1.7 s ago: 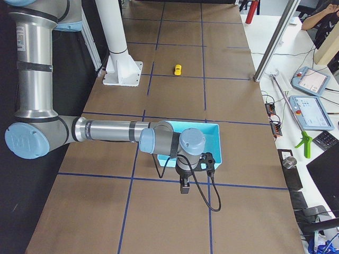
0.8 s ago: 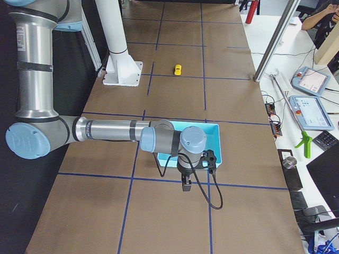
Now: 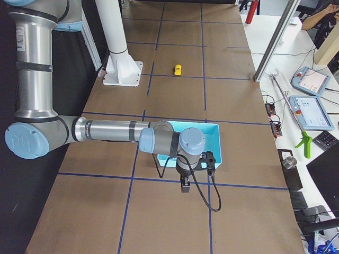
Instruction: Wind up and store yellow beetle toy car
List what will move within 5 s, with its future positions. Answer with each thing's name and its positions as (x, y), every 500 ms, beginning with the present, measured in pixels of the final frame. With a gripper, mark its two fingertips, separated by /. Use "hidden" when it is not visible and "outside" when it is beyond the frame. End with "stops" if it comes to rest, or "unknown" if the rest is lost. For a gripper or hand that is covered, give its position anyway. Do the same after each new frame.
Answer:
robot's left gripper: outside outside outside (202, 9)/(194, 14) (193, 29)/(181, 31) (187, 40)/(175, 40) (188, 48)/(176, 48) (185, 55)/(174, 55) (186, 64)/(175, 63) (183, 67)/(171, 66) (184, 68)/(173, 68)
robot's right gripper: (182, 168)/(183, 188) (181, 167)/(182, 187) (180, 167)/(180, 187) (179, 168)/(180, 188) (179, 169)/(179, 189) (178, 171)/(178, 191) stops

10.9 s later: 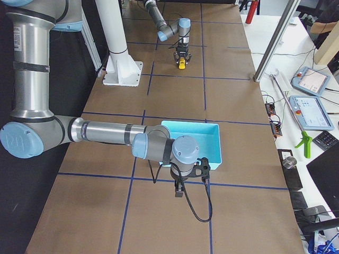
yellow beetle toy car: (182, 63) (183, 60) (183, 65) (183, 70) (183, 80) (184, 99) (184, 119) stops
robot's left gripper: (185, 66)/(179, 66) (185, 61)/(180, 61) (185, 58)/(179, 57) (189, 54)/(179, 54) (191, 52)/(181, 51) (195, 39)/(185, 39) (191, 25)/(181, 25) (192, 13)/(184, 16) (193, 1)/(188, 6) outside outside
robot's right gripper: (178, 171)/(178, 192) (178, 171)/(178, 191) (178, 170)/(178, 191) (178, 170)/(178, 190) (178, 170)/(178, 190) (178, 170)/(178, 190) (179, 169)/(179, 189) (180, 168)/(181, 188) (187, 155)/(191, 174) (200, 125)/(210, 138) (196, 105)/(208, 114)

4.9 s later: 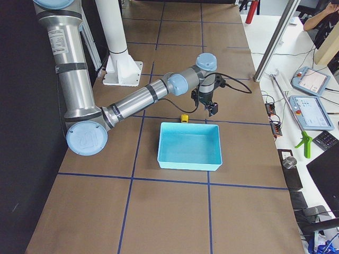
yellow beetle toy car: (184, 120) (184, 120) (184, 120) (184, 120) (184, 120) (184, 120) (184, 119) (185, 118) (185, 116) (178, 114) (180, 125)
robot's right gripper: (199, 108)/(211, 118) (191, 103)/(206, 108) (184, 106)/(198, 108) (178, 108)/(192, 108) (176, 113)/(190, 113) (176, 119)/(189, 119) (177, 119)/(191, 119) (182, 120)/(188, 120) (182, 116)/(188, 115) (174, 112)/(181, 111) (176, 123)/(182, 123)

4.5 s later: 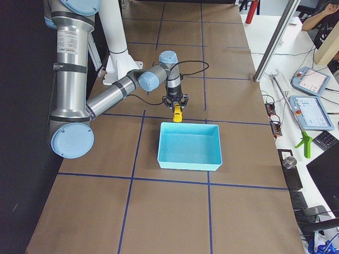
yellow beetle toy car: (177, 114) (180, 125) (182, 137) (184, 148) (187, 150) stops
robot's right gripper: (174, 112)/(181, 111) (176, 124)/(183, 124) (177, 137)/(184, 136) (180, 147)/(187, 146) (184, 149)/(191, 148) (182, 142)/(196, 141) (181, 140)/(197, 143) (176, 145)/(189, 158) (176, 159)/(177, 178) (178, 170)/(172, 189) (180, 164)/(174, 183)

